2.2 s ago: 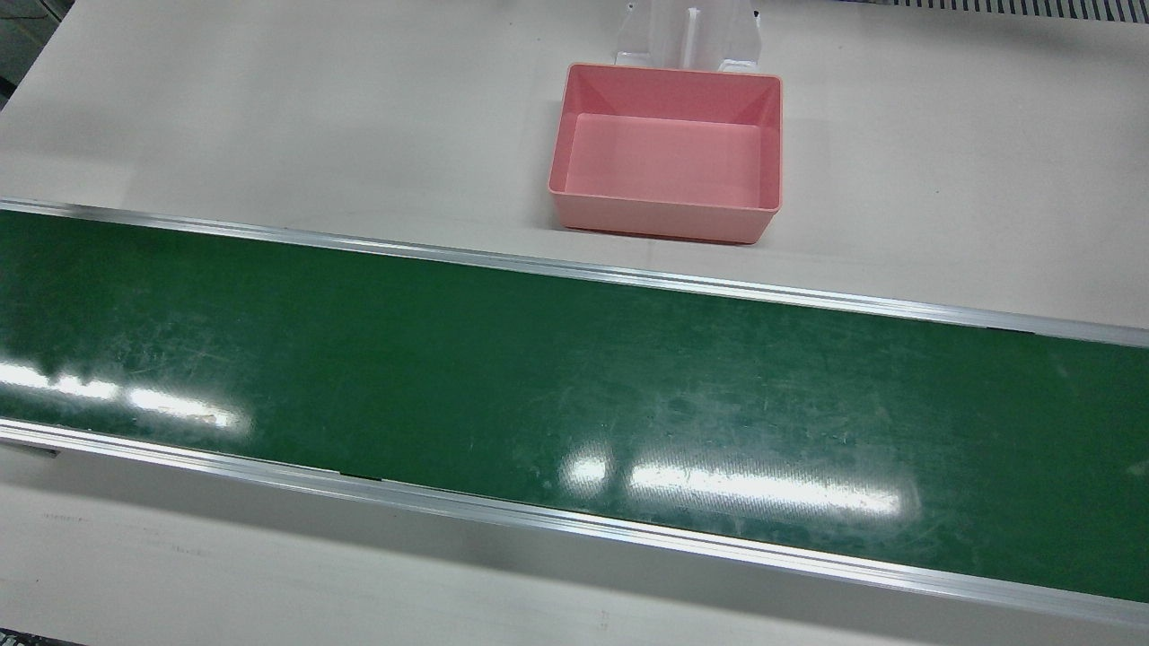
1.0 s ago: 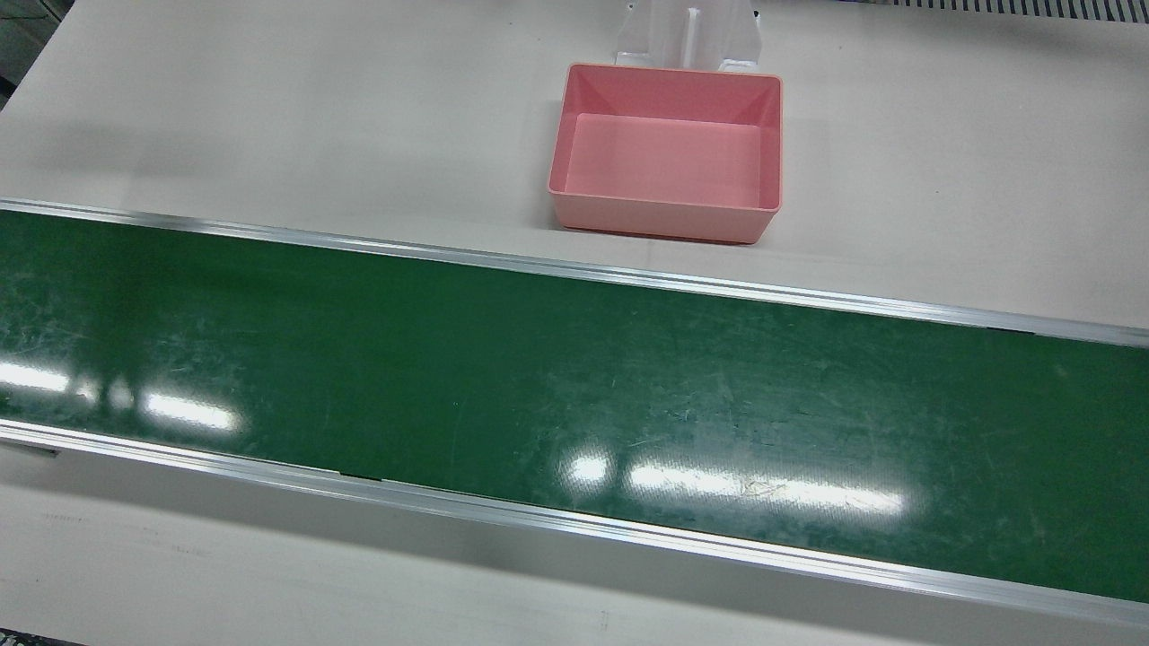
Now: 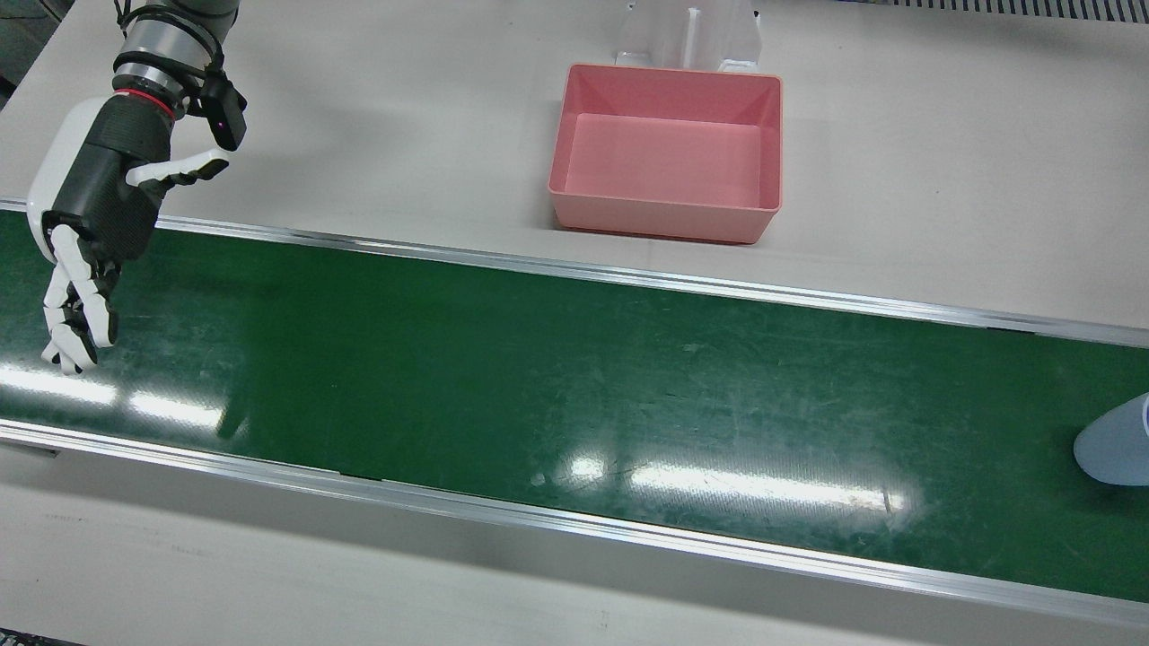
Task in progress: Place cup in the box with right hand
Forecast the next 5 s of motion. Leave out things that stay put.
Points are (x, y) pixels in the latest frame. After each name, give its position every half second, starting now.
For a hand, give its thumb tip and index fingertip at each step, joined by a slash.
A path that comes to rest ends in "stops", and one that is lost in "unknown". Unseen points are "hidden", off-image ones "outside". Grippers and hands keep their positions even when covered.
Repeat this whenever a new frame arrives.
light blue plastic cup: (1144, 438) (1083, 425) (1009, 414) (932, 402) (857, 391) (784, 381) (710, 372) (637, 362) (564, 353) (496, 344) (428, 335)
five-fingered robot hand: (228, 160)/(106, 345) (300, 200)/(192, 373) (326, 228)/(223, 395) (345, 252)/(244, 416) (362, 263)/(261, 425) (378, 260)/(276, 424) (385, 258)/(287, 423) (392, 256)/(299, 422) (414, 252)/(323, 419) (414, 251)/(324, 417) (403, 251)/(314, 416)

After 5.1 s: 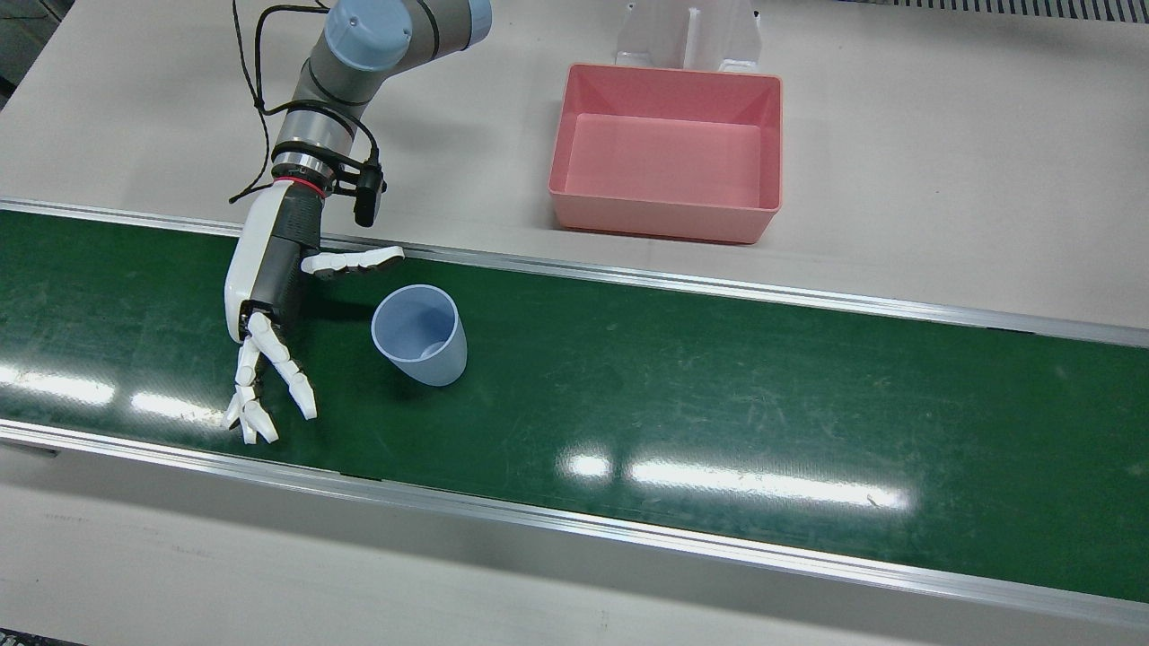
light blue plastic cup: (420, 334) (358, 326) (341, 276) (331, 219) (335, 162) (476, 109) (617, 56) (663, 90) (684, 147) (698, 173) (704, 167)
five-fingered robot hand: (402, 251)/(312, 416) (404, 254)/(312, 418) (399, 216)/(323, 360) (393, 169)/(335, 291) (398, 123)/(360, 223) (517, 71)/(508, 170) (636, 20)/(656, 117) (658, 7)/(703, 103) (655, 5)/(722, 99) (584, 3)/(636, 124) (443, 1)/(440, 178)

